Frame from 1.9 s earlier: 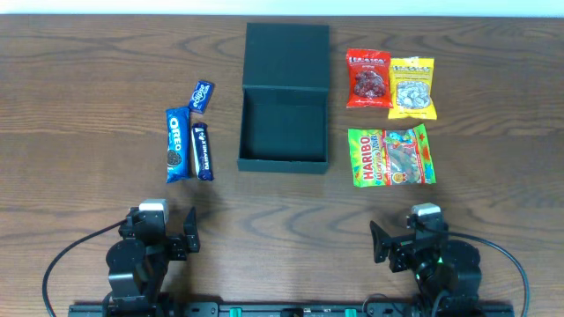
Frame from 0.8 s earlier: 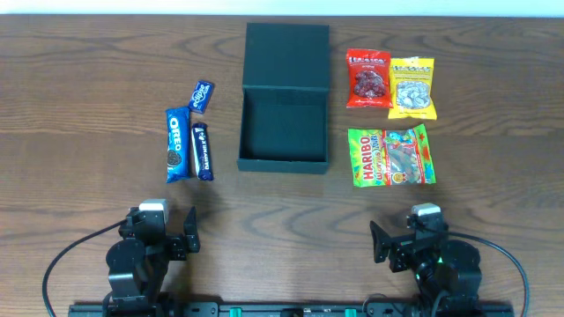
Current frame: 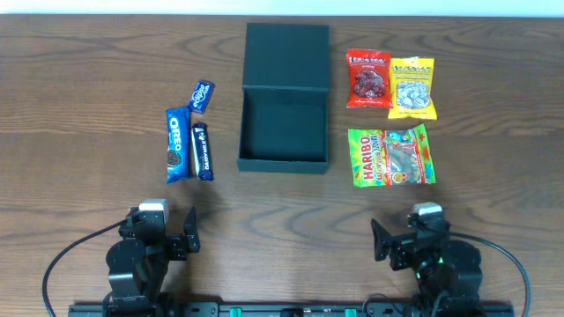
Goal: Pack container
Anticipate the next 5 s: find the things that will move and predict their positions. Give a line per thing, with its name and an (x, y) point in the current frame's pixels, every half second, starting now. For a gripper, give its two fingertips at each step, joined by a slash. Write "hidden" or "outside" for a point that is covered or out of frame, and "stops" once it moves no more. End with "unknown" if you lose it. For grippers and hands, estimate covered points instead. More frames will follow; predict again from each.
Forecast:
green Haribo bag: (391, 157) (391, 157) (391, 157) (391, 157) (391, 157) (393, 157) (358, 147) (299, 130) (274, 126) (276, 132) (277, 134)
right gripper: (373, 219)/(426, 212) (372, 194)/(421, 191) (371, 169)/(416, 169) (370, 144)/(411, 148) (373, 148)/(408, 149) (375, 151)/(399, 151) (343, 146)/(358, 144) (291, 136)/(300, 129) (264, 135)/(270, 126) (266, 145)/(283, 124) (278, 135)/(308, 113)

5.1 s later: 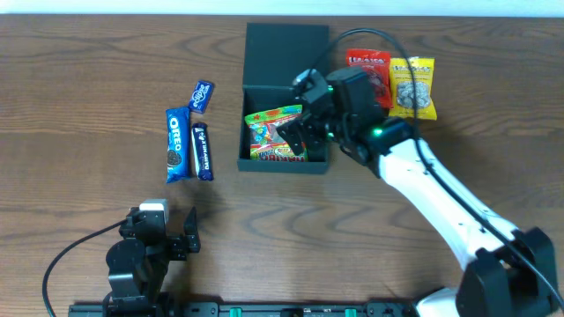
blue Oreo pack: (178, 144) (178, 144) (178, 144) (178, 144) (178, 144) (179, 144) (176, 146) (180, 92) (299, 104) (310, 119) (313, 128)
left gripper: (134, 209)/(193, 207) (149, 193)/(197, 192) (159, 171)/(198, 171) (150, 127)/(187, 125) (157, 138)/(189, 137) (165, 150)/(190, 150) (168, 150)/(185, 150) (169, 99)/(189, 99) (286, 107)/(305, 113) (299, 119)/(322, 127) (287, 113)/(316, 119)
right gripper: (281, 131)/(313, 111) (296, 141)/(329, 123) (313, 145)/(348, 131) (342, 128)/(381, 124) (342, 128)/(381, 125) (343, 129)/(382, 125) (360, 122)/(397, 121) (409, 112)/(444, 118) (426, 114)/(458, 129) (425, 117)/(458, 130) (427, 113)/(460, 126)

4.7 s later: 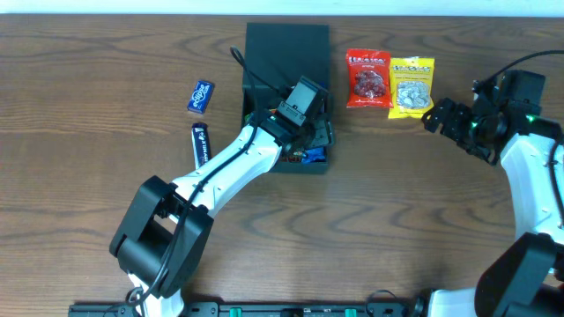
red Hacks candy bag: (368, 78) (368, 78) (368, 78) (368, 78) (368, 79) (361, 78) (308, 75) (277, 105) (273, 111) stops
left gripper: (305, 125)/(330, 134) (272, 102)/(304, 107) (230, 85)/(268, 87) (189, 78)/(229, 79) (179, 81)/(220, 81) (176, 79)/(217, 79) (146, 73)/(187, 68) (130, 72)/(170, 65) stops
right gripper: (425, 118)/(457, 131) (429, 109)/(462, 121) (407, 99)/(441, 107) (365, 91)/(398, 92) (352, 94)/(377, 94) (356, 93)/(369, 92) (321, 87)/(327, 80) (288, 111)/(293, 104) (296, 101)/(308, 88) (332, 90)/(352, 75) (370, 97)/(393, 92)

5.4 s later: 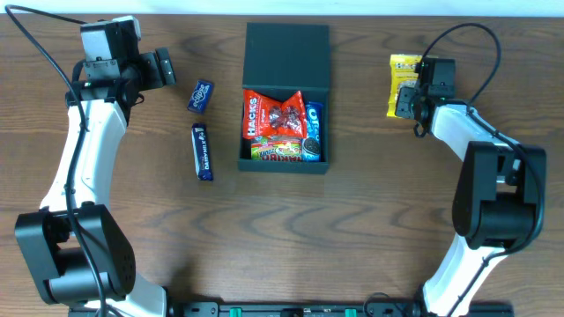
yellow Hacks candy bag: (411, 86) (393, 80) (327, 72) (277, 124) (279, 137) stops
left gripper: (130, 72)/(171, 65) (130, 72)/(171, 65) (130, 72)/(171, 65) (130, 72)/(171, 65) (130, 72)/(171, 65) (130, 72)/(171, 65) (130, 72)/(171, 65) (152, 83)/(188, 81) (172, 93)/(203, 96) (184, 95)/(210, 101) (187, 94)/(211, 100)
right gripper: (398, 102)/(423, 104) (390, 97)/(404, 96) (349, 90)/(355, 82) (297, 131)/(303, 120) (294, 144)/(308, 114) (290, 115)/(308, 99) (280, 137)/(292, 121) (297, 97)/(320, 86) (318, 64)/(349, 55) (337, 61)/(370, 46) (336, 61)/(369, 47)

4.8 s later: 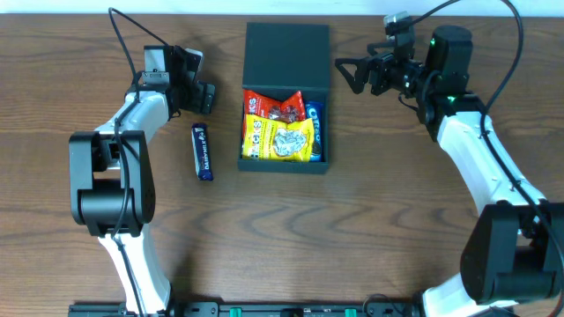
small blue Eclipse pack: (201, 96) (200, 96) (199, 96) (232, 79) (282, 72) hidden hidden hidden hidden (271, 97) (271, 97)
left gripper: (186, 93)/(211, 100) (188, 94)/(210, 100) (190, 95)/(208, 100) (221, 81)/(238, 86) (268, 77)/(286, 82) (279, 92)/(294, 103) (272, 94)/(284, 111) (268, 86)/(279, 105) (207, 71)/(230, 81) (131, 54)/(168, 52) (103, 60)/(142, 52)
right gripper: (336, 62)/(368, 47) (337, 61)/(370, 46) (338, 60)/(372, 46) (374, 56)/(407, 50) (410, 55)/(442, 56) (410, 60)/(442, 60) (408, 65)/(440, 64) (402, 69)/(435, 66) (324, 104)/(352, 107) (227, 148)/(250, 157) (199, 159)/(220, 170)

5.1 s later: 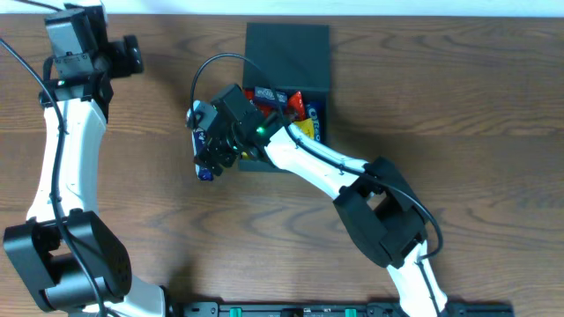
dark blue Dairy Milk bar: (202, 151) (202, 151) (202, 151) (202, 151) (200, 152) (206, 123) (298, 113) (318, 133) stops
left gripper: (100, 62)/(138, 54) (167, 114)/(201, 114) (177, 126)/(206, 126) (187, 138)/(211, 138) (192, 141)/(209, 141) (200, 113)/(215, 113) (290, 104)/(304, 107) (305, 109)/(337, 112) (263, 78)/(287, 82) (221, 48)/(237, 52) (218, 45)/(227, 50)
right gripper: (196, 159)/(218, 171) (277, 82)/(304, 75) (300, 76)/(329, 70) (323, 70)/(355, 65) (355, 65)/(388, 62) (400, 66)/(434, 66) (420, 67)/(451, 69) (420, 70)/(452, 72) (391, 66)/(413, 68) (362, 62)/(374, 63) (343, 66)/(350, 69)

